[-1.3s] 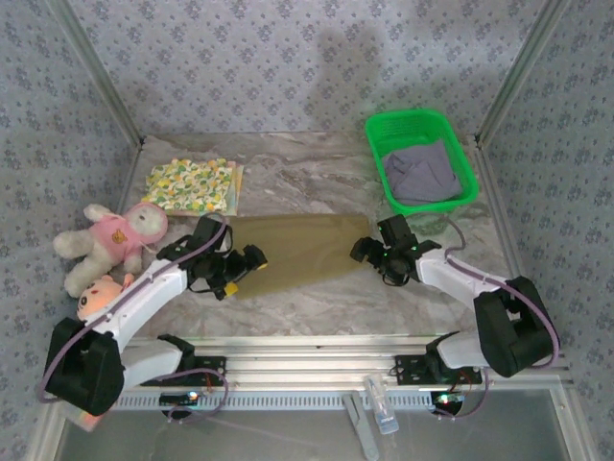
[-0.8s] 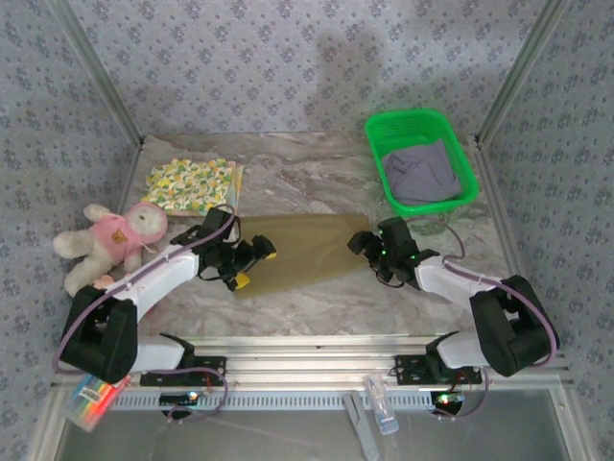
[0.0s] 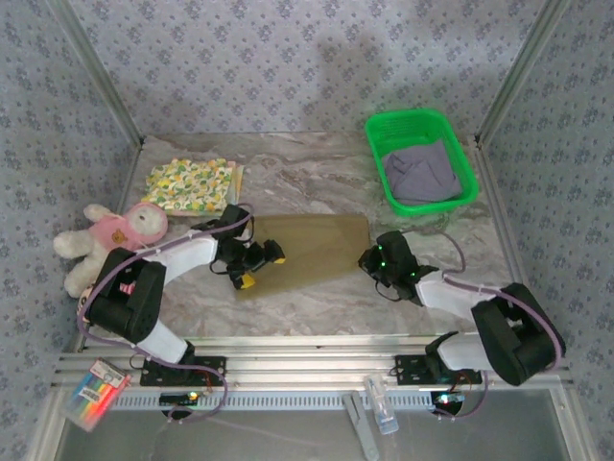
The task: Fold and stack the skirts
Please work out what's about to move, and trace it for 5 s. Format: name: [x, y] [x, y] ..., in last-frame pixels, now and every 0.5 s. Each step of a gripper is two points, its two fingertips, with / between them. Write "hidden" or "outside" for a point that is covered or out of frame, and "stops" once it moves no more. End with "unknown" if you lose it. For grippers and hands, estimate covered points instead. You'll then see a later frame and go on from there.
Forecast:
olive green skirt: [295, 251] [296, 253] [297, 255] [298, 257] [298, 257] [298, 257] [310, 258] [317, 256] [307, 257] [299, 258] [298, 258]
robot's left gripper: [255, 281]/[280, 262] [254, 282]/[280, 264] [255, 248]/[282, 233] [259, 253]/[285, 238] [258, 255]/[284, 240] [258, 255]/[284, 240] [260, 255]/[285, 240] [259, 261]/[283, 249] [271, 261]/[274, 259] stops
robot's right gripper: [362, 258]/[364, 260] [368, 266]/[372, 267] [360, 239]/[378, 243] [365, 240]/[380, 244] [360, 251]/[378, 260] [362, 254]/[372, 260] [370, 257]/[370, 258] [380, 236]/[381, 236] [334, 237]/[334, 237] [286, 251]/[286, 251] [280, 257]/[281, 257]

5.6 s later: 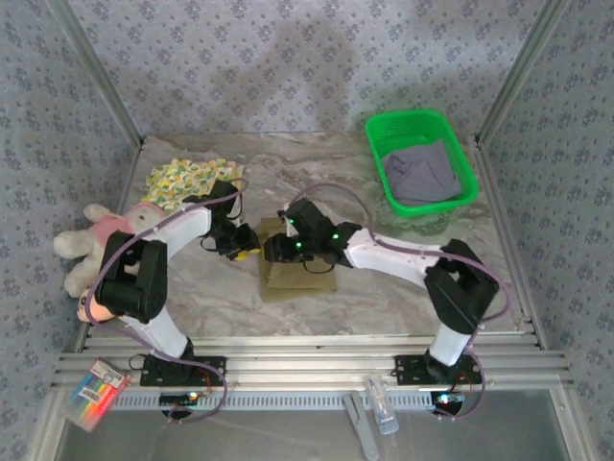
olive green skirt: [297, 258] [297, 258] [296, 259] [298, 262] [300, 264] [300, 264] [299, 263] [296, 261] [292, 257] [289, 254] [286, 253]
robot's left gripper: [248, 255]/[257, 251] [281, 253]/[288, 249] [273, 273]/[282, 269] [280, 246]/[292, 244] [254, 249]/[279, 240] [250, 263]/[278, 249] [263, 254]/[288, 237] [265, 247]/[290, 229] [262, 259]/[287, 241] [257, 254]/[283, 237] [255, 250]/[283, 237]
robot's right gripper: [266, 252]/[277, 252] [313, 225]/[313, 225] [319, 236]/[319, 236] [319, 271]/[329, 274] [311, 242]/[324, 238] [310, 242]/[315, 239] [307, 232]/[308, 232] [301, 229]/[301, 229] [300, 228]/[300, 228] [311, 234]/[324, 233] [319, 262]/[328, 262]

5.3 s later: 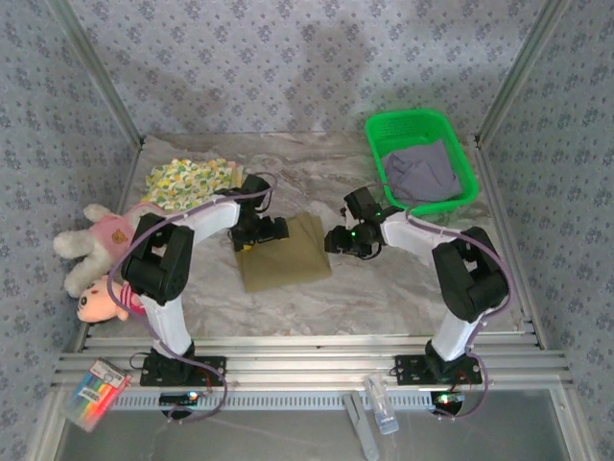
olive green skirt: [282, 253] [282, 253] [283, 253] [285, 253] [287, 253] [288, 253] [288, 253] [284, 245] [271, 227] [248, 206] [220, 180]
robot's left gripper: [251, 247]/[281, 238] [250, 247]/[281, 242] [250, 247]/[282, 243] [234, 247]/[265, 236] [245, 265]/[267, 254] [248, 262]/[262, 255] [252, 261]/[255, 260] [254, 259]/[254, 259] [245, 222]/[245, 222] [220, 182]/[221, 182] [204, 156]/[204, 156]
robot's right gripper: [328, 249]/[343, 252] [316, 247]/[333, 253] [313, 250]/[319, 251] [325, 255]/[325, 256] [324, 256]/[324, 256] [324, 256]/[324, 256] [324, 256]/[324, 256] [315, 248]/[333, 255] [344, 221]/[373, 234] [361, 223]/[390, 239] [366, 222]/[394, 240]

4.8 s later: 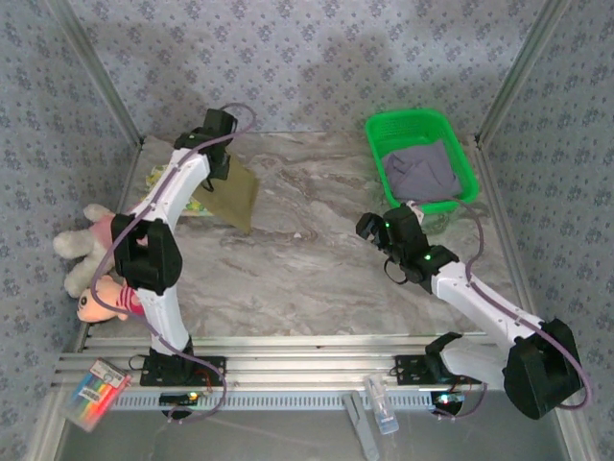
olive green skirt: [226, 191] [211, 163] [205, 170] [198, 176] [193, 182] stops
purple-grey skirt: [422, 174] [422, 174] [422, 174] [422, 174] [422, 174] [422, 174] [422, 174] [422, 174] [421, 175] [421, 170] [421, 161]
robot's left gripper: [204, 168]/[205, 168] [189, 147]/[189, 147] [162, 166]/[163, 166] [163, 180]/[164, 180] [142, 175]/[167, 175] [158, 161]/[181, 142] [189, 177]/[204, 155] [172, 155]/[188, 130] [176, 190]/[191, 164] [182, 223]/[200, 197] [189, 227]/[208, 203]
robot's right gripper: [366, 222]/[394, 239] [368, 224]/[396, 242] [371, 230]/[400, 248] [384, 225]/[415, 243] [397, 224]/[428, 241] [403, 214]/[435, 229] [397, 208]/[429, 220] [412, 178]/[445, 183] [408, 178]/[439, 174] [423, 189]/[426, 189] [436, 159]/[437, 159]

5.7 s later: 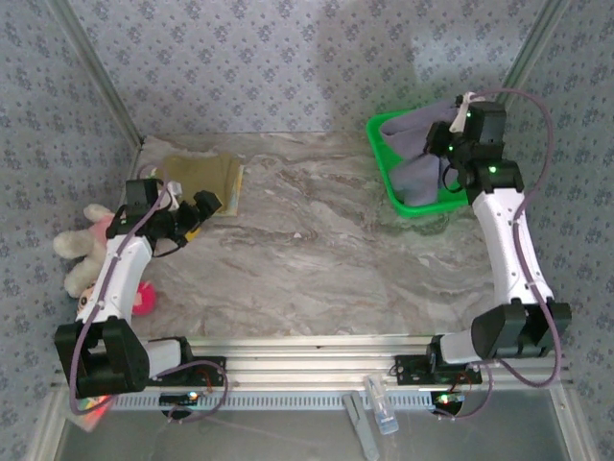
purple-grey skirt: [421, 149] [372, 168] [326, 190] [305, 214] [314, 233] [328, 233] [315, 212] [306, 212] [313, 232] [320, 252] [321, 256]
green plastic basket: [422, 162] [422, 162] [413, 166] [404, 170] [410, 168] [423, 164] stops
robot's left gripper: [200, 228]/[220, 206] [207, 230]/[228, 209] [212, 229]/[233, 209] [213, 222]/[234, 202] [221, 227]/[244, 208] [222, 228]/[244, 208] [223, 221]/[248, 205] [215, 182]/[242, 167] [241, 237]/[269, 224] [242, 262]/[270, 251] [255, 266]/[260, 264]
robot's right gripper: [434, 130]/[435, 130] [367, 164]/[369, 164] [300, 180]/[301, 180] [291, 183]/[293, 182] [346, 199]/[347, 199] [372, 198]/[374, 199] [320, 168]/[322, 168] [329, 172]/[332, 173] [343, 220]/[373, 229] [327, 225]/[343, 226] [331, 229]/[331, 229]

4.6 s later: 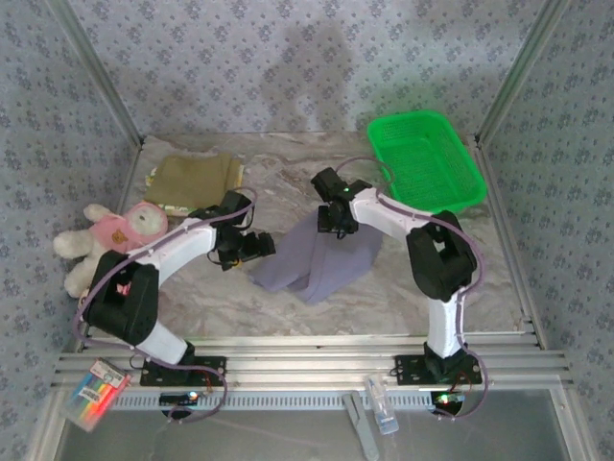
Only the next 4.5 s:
purple-grey skirt: [321, 256] [321, 256] [323, 252] [323, 250] [321, 249] [324, 241] [315, 184] [288, 127] [300, 163] [313, 200]
robot's left gripper: [241, 264]/[269, 254] [259, 262]/[259, 262] [222, 190]/[224, 189] [279, 266]/[308, 276] [302, 284]/[318, 296] [308, 259]/[308, 260] [268, 159]/[268, 159] [254, 101]/[254, 101] [253, 261]/[280, 287] [259, 247]/[292, 244]
robot's right gripper: [326, 226]/[341, 227] [331, 226]/[332, 226] [366, 201]/[367, 201] [391, 245]/[391, 245] [389, 232]/[389, 232] [388, 219]/[388, 219] [376, 122]/[376, 122] [375, 87]/[375, 87] [379, 267]/[405, 281] [373, 244]/[398, 258]

